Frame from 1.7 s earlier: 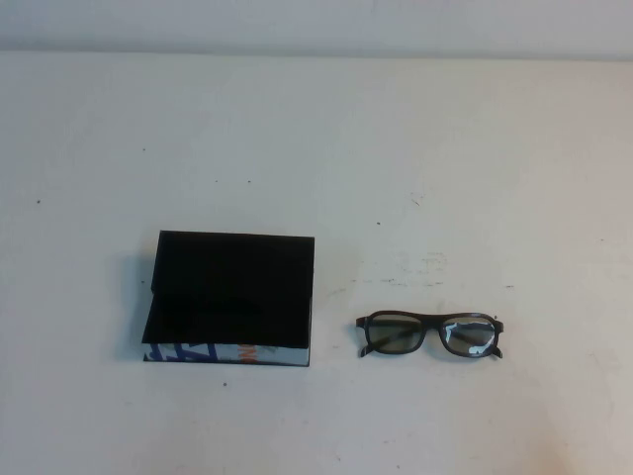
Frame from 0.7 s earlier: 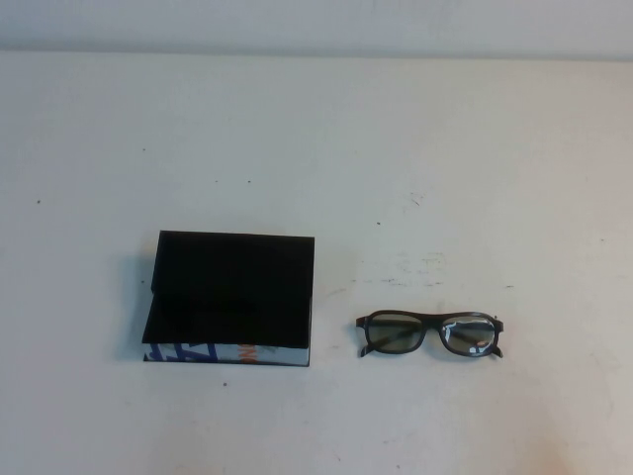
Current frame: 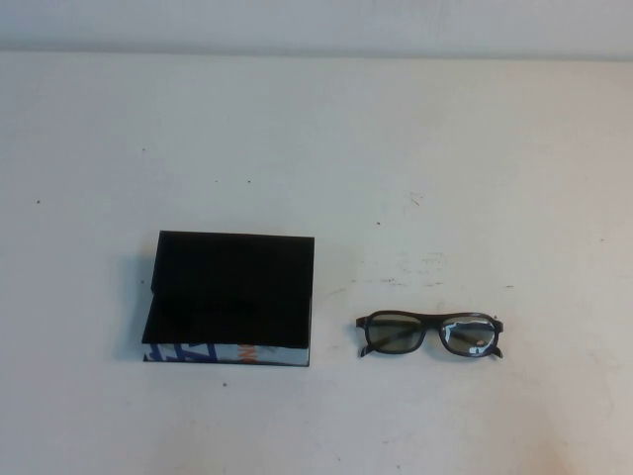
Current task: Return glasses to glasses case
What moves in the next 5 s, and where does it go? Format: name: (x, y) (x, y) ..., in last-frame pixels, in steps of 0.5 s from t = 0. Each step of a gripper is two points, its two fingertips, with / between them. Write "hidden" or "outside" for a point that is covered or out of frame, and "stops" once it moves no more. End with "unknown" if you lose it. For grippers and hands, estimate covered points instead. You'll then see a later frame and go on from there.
robot's right gripper: outside outside outside (613, 402)/(613, 402) (565, 392)/(565, 392) (462, 372)/(463, 371) (438, 330)/(436, 296) (435, 341)/(430, 309) (431, 344)/(426, 313) (432, 341)/(429, 315) (433, 340)/(431, 319)

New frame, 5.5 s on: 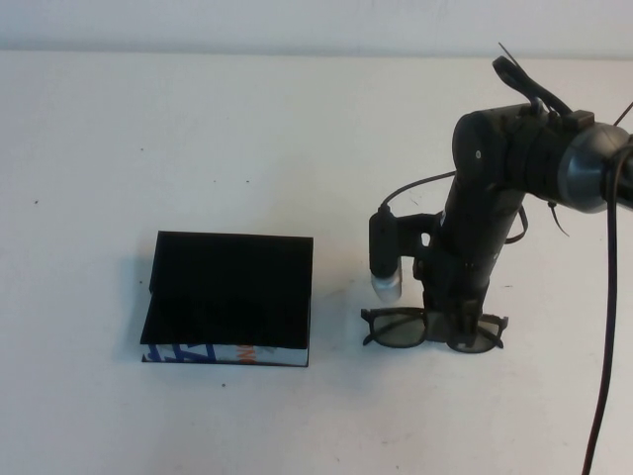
dark-framed glasses: (434, 330) (400, 306) (257, 297) (242, 302) (232, 308) (229, 314) (226, 319) (228, 323) stops
robot's right gripper: (435, 337)/(434, 329) (400, 314)/(400, 308) (254, 298)/(255, 292) (228, 312)/(229, 306) (230, 316)/(230, 310) (224, 323)/(225, 317) (223, 324)/(224, 318) (225, 334)/(227, 314) (228, 332)/(232, 300) (284, 241)/(290, 232) (340, 213)/(340, 213)

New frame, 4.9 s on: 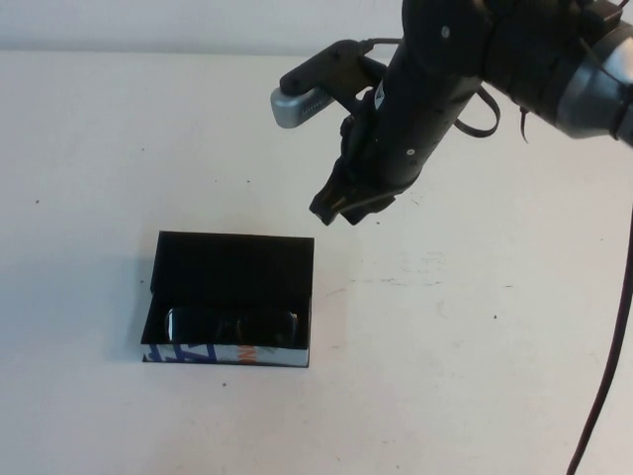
black glasses case: (230, 299) (230, 299) (230, 299) (230, 299) (230, 299) (230, 299) (230, 301) (228, 305) (225, 315) (222, 335) (223, 335)
robot's left gripper: outside outside (4, 390)/(4, 390) (165, 395)/(165, 395) (234, 388)/(235, 388) (241, 393)/(241, 393) (235, 388)/(235, 388) (235, 388)/(235, 388) (234, 387)/(234, 387) (197, 385)/(197, 385) (129, 316)/(129, 316)
robot's right gripper: (349, 212)/(349, 212) (314, 217)/(314, 217) (306, 219)/(306, 219) (317, 213)/(317, 213) (301, 168)/(301, 168) (280, 193)/(280, 193) (279, 239)/(279, 239) (265, 241)/(265, 241) (232, 252)/(232, 252) (218, 308)/(218, 308) (230, 323)/(230, 323)

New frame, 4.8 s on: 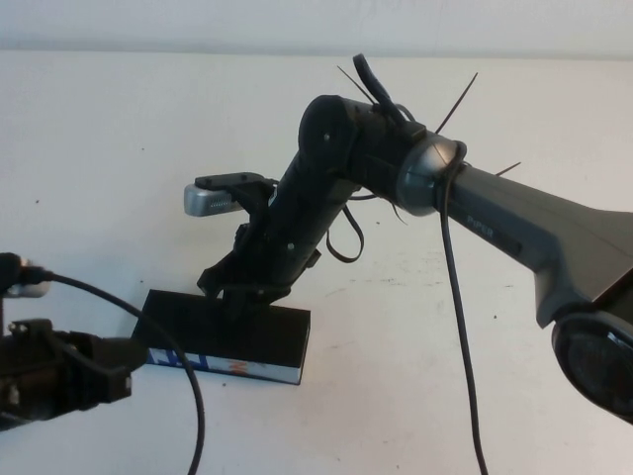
robot's left gripper: (160, 349)/(160, 349) (24, 261)/(24, 261) outside outside outside outside outside outside outside outside outside
robot's right gripper: (229, 321)/(229, 321) (240, 285)/(240, 285) (377, 253)/(377, 253) (584, 383)/(584, 383) (602, 451)/(602, 451) outside outside outside stops

